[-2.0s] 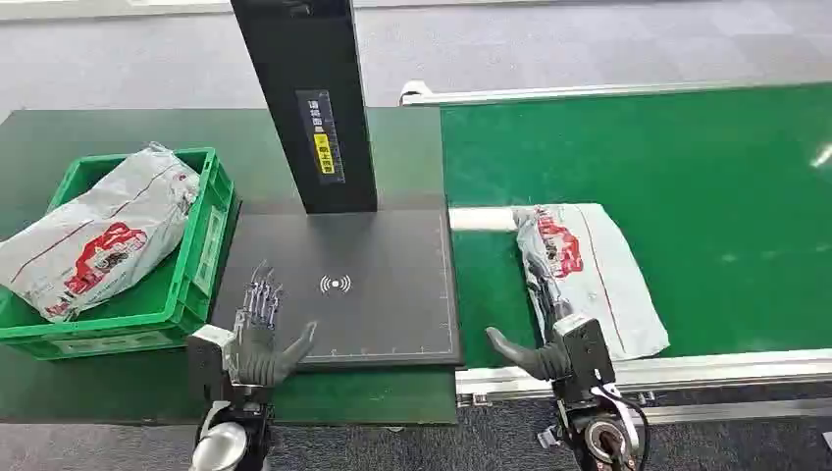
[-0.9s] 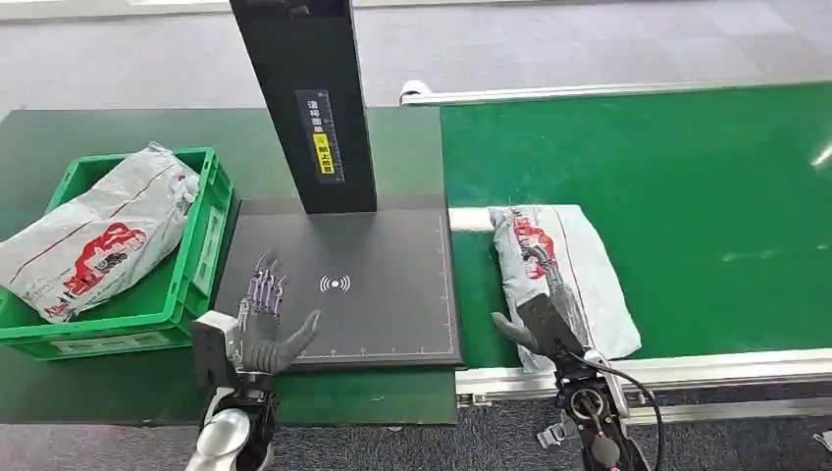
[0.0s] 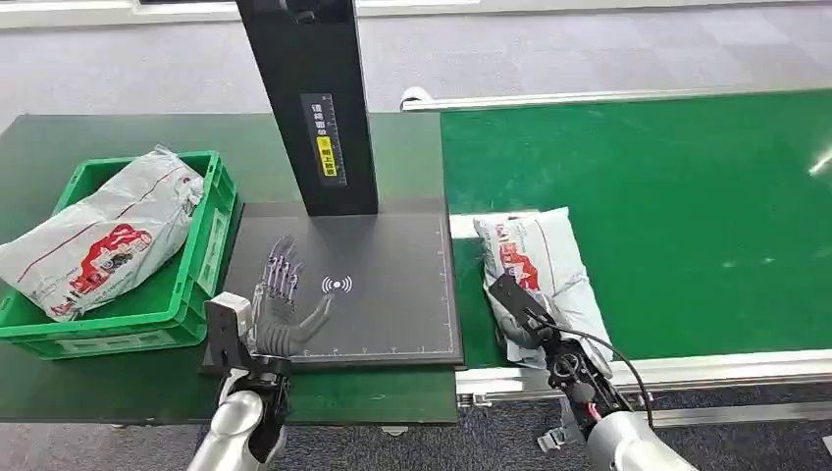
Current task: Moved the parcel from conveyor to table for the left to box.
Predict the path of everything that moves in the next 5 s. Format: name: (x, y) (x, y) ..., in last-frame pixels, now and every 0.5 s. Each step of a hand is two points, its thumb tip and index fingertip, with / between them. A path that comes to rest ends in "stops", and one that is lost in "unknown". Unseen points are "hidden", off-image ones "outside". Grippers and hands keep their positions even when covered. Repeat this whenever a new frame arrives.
white parcel with red print: (541, 286) (534, 285) (547, 269) (553, 277) (460, 260) (419, 255) (390, 270) (384, 282) (384, 292) (385, 301) (391, 311)
left robot hand: (331, 295)/(291, 238) (325, 298)/(285, 241) (308, 306)/(259, 251) (302, 304)/(251, 250) (312, 289)/(265, 235) (310, 280)/(251, 232) (305, 268)/(240, 220) (313, 271)/(249, 219) (324, 277)/(264, 221) (344, 291)/(292, 228) (398, 332)/(374, 256)
right robot hand: (495, 321)/(512, 278) (501, 320)/(498, 289) (556, 271)/(568, 252) (569, 261)/(580, 239) (432, 239)/(439, 215) (374, 246)/(380, 221) (333, 275)/(337, 229) (353, 267)/(372, 199) (387, 248)/(425, 160) (420, 242)/(473, 138) (447, 286)/(500, 182)

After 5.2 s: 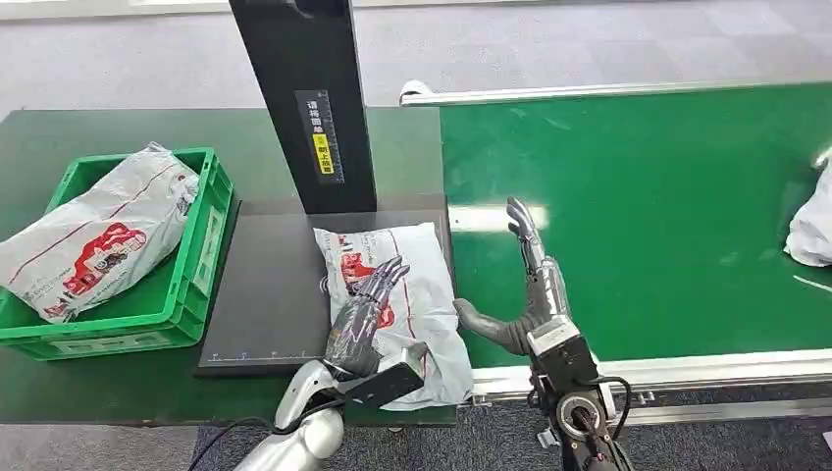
white parcel with red print: (394, 315) (400, 319) (399, 321) (377, 305) (333, 270) (285, 232) (226, 192) (108, 179) (61, 192) (72, 214) (93, 238)
white parcel with red and black print: (819, 221) (815, 217) (811, 216) (807, 217) (803, 218) (799, 220) (794, 221) (789, 224) (784, 227) (778, 230) (773, 233)
left robot hand: (420, 349)/(407, 267) (435, 347)/(435, 289) (421, 349)/(428, 314) (389, 295)/(397, 281) (330, 241)/(340, 234) (266, 192)/(279, 186) (192, 139)/(207, 133) (59, 129)/(68, 122) (10, 149)/(13, 141) (36, 160)/(23, 133) (75, 169)/(44, 118)
right robot hand: (458, 303)/(511, 200) (463, 312)/(517, 210) (459, 310)/(514, 206) (470, 306)/(529, 207) (481, 308)/(543, 211) (492, 311)/(558, 217) (502, 314)/(572, 222) (508, 319)/(579, 228) stops

